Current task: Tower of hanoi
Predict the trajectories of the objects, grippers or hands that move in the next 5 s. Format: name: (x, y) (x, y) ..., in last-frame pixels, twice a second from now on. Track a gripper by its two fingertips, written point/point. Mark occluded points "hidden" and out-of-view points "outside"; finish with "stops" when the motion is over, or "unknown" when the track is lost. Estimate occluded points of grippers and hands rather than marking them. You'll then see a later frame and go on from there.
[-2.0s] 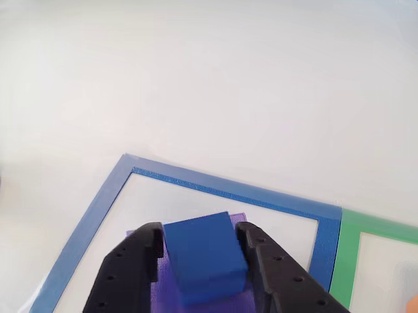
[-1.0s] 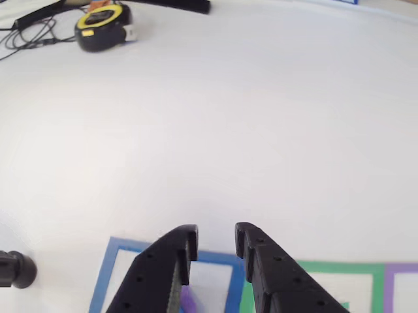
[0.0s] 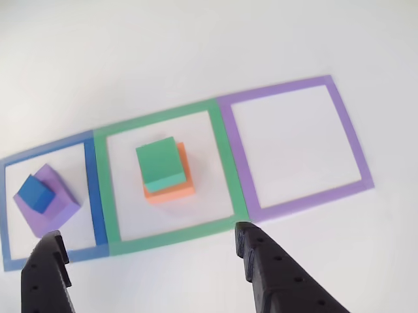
small blue cube: (37, 194) hidden hidden hidden hidden hidden hidden hidden hidden (25, 289) (40, 202)
green cube: (161, 164) (129, 232) (139, 238) (155, 247) (168, 243) (181, 250) (193, 258) stops
orange cube: (168, 174) (139, 246) (148, 257) (163, 270) (176, 267) (187, 274) (199, 284) (202, 288) (204, 284) (201, 298) (161, 188)
black robot gripper: (56, 231)/(240, 223) (48, 233)/(240, 223) (45, 234)/(240, 223) (43, 235)/(240, 223) (43, 235)/(240, 223) (59, 231)/(240, 223) (90, 226)/(240, 223) (133, 224)/(241, 223) (138, 224)/(243, 223) stops

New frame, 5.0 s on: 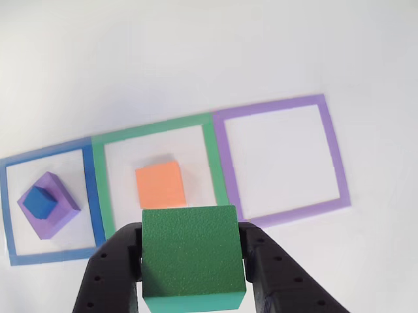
small blue cube: (40, 202) hidden hidden hidden hidden hidden hidden hidden (120, 131) (130, 167) (146, 228)
green cube: (193, 259) (193, 259) (193, 259) (193, 259) (193, 265) (193, 294) (225, 296) (305, 258) (385, 220) hidden hidden
orange cube: (161, 188) (77, 257) hidden hidden hidden hidden hidden hidden (287, 170) (312, 203) (353, 258)
black robot gripper: (138, 224)/(243, 223) (138, 224)/(243, 223) (138, 223)/(243, 223) (138, 223)/(243, 223) (130, 224)/(243, 223) (87, 228)/(241, 223) (72, 230)/(240, 223) (99, 227)/(240, 223) (125, 224)/(240, 223) (116, 225)/(240, 223) (85, 228)/(240, 223)

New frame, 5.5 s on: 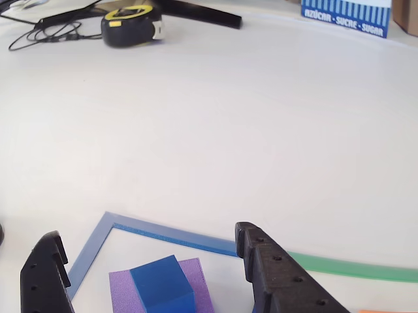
small blue cube: (163, 289) (178, 273) (186, 264) (195, 267) (199, 265) (199, 255) (200, 252) (205, 244) stops
orange cube: (395, 312) (407, 311) (416, 310) (417, 312) (417, 312) (417, 311) (417, 311) (417, 310) (400, 301) (312, 259) (225, 243)
black robot gripper: (54, 231)/(240, 223) (54, 231)/(240, 223) (54, 231)/(240, 223) (59, 231)/(240, 223) (78, 228)/(240, 223) (97, 226)/(240, 223) (133, 224)/(241, 223) (160, 224)/(243, 223) (163, 224)/(245, 223) stops

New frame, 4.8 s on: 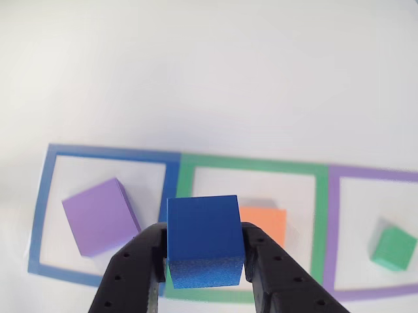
small blue cube: (206, 242) (206, 242) (206, 242) (206, 242) (206, 242) (206, 242) (204, 245) (202, 248) (205, 289) (255, 163) (291, 82)
green cube: (394, 248) (312, 249) (231, 250) (149, 250) (174, 264) (199, 278) (203, 279) (203, 276) (205, 302) (252, 174) (285, 94)
orange cube: (260, 233) (173, 258) (87, 282) (0, 306) (0, 309) (0, 311) hidden hidden hidden (152, 127) (148, 112)
black robot gripper: (163, 224)/(245, 223) (163, 224)/(245, 223) (163, 224)/(245, 223) (163, 224)/(245, 223) (163, 224)/(245, 223) (163, 224)/(245, 223) (151, 224)/(243, 223) (135, 224)/(241, 223) (132, 224)/(240, 223) (151, 224)/(240, 223) (93, 229)/(240, 223)

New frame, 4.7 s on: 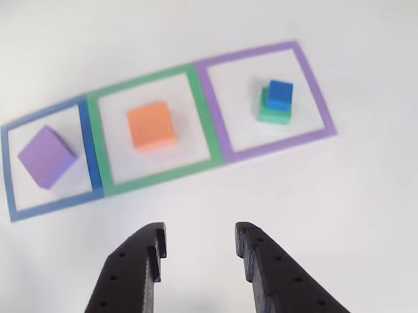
small blue cube: (280, 96) (299, 72) (340, 151) (379, 160) (409, 171) (417, 179) hidden hidden hidden hidden hidden
green cube: (275, 106) (292, 85) (329, 171) (366, 186) (398, 200) (414, 210) (417, 214) hidden hidden hidden hidden
orange cube: (152, 127) (146, 102) (127, 197) (140, 207) (149, 218) (153, 230) (160, 238) (170, 249) (179, 258) (180, 254) (181, 252)
black robot gripper: (160, 224)/(240, 223) (49, 233)/(240, 223) (34, 237)/(240, 223) (34, 236)/(240, 223) (34, 236)/(240, 223) (34, 236)/(240, 223) (43, 235)/(240, 223) (67, 230)/(241, 223) (89, 227)/(241, 223) (103, 225)/(243, 223) (111, 224)/(244, 223)

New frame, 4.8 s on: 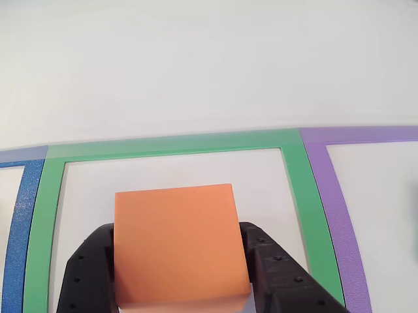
small blue cube: hidden (417, 271) (408, 236) (400, 202) (415, 265) hidden hidden hidden hidden hidden (410, 264)
green cube: hidden (401, 280) (394, 244) (388, 207) (403, 269) hidden hidden hidden hidden hidden (396, 269)
orange cube: (181, 252) (181, 252) (181, 252) (181, 252) (181, 252) (181, 252) (181, 252) (181, 252) (180, 255) (181, 292) (128, 262)
black robot gripper: (111, 224)/(244, 223) (111, 224)/(244, 223) (111, 224)/(244, 223) (111, 224)/(244, 223) (111, 224)/(244, 223) (111, 224)/(244, 223) (111, 224)/(244, 223) (111, 224)/(243, 223) (97, 226)/(242, 223) (86, 227)/(240, 223) (165, 226)/(240, 223)

